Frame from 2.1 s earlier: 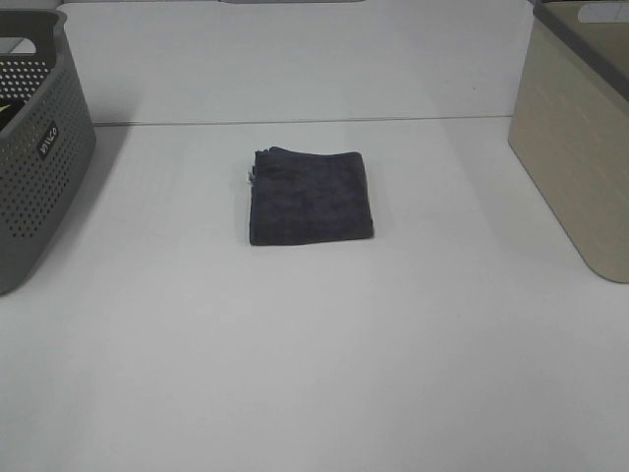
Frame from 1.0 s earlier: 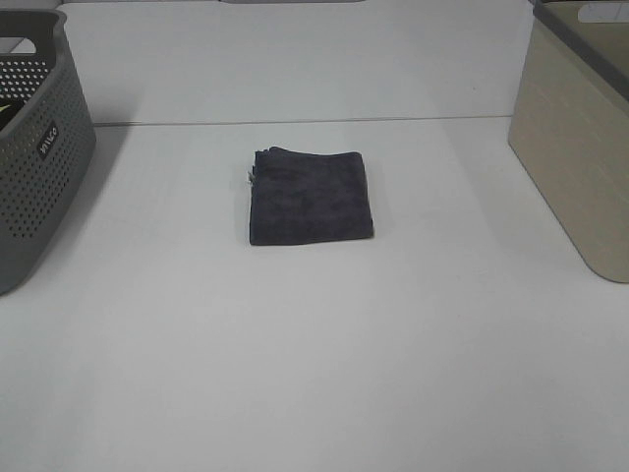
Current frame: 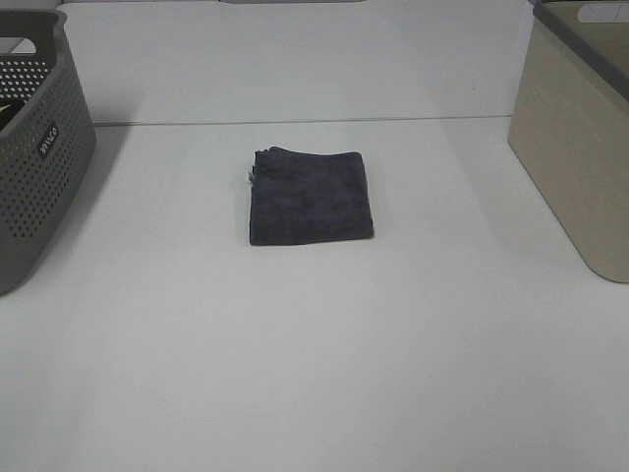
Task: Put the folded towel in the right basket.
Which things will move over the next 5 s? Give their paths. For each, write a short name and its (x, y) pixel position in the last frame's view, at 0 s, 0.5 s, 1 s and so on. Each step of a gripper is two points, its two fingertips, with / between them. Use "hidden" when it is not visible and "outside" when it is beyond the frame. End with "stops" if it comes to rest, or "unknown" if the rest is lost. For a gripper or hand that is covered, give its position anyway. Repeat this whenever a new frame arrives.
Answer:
black robot gripper: outside outside outside outside outside outside (418, 76)/(472, 78) (378, 144)/(425, 153) (349, 177)/(389, 190) (333, 182)/(370, 197) (343, 194)/(353, 197)

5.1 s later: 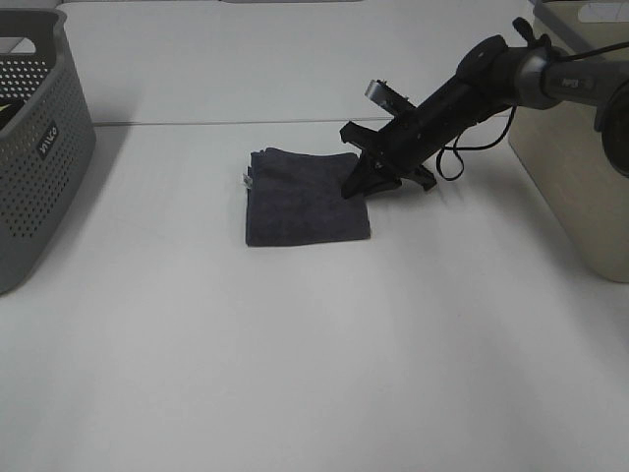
folded dark grey towel: (307, 198) (366, 116) (466, 35) hidden hidden hidden hidden hidden hidden hidden hidden
black robot gripper: (345, 196)/(351, 197) (374, 77)/(378, 79) outside outside outside outside outside outside outside outside outside

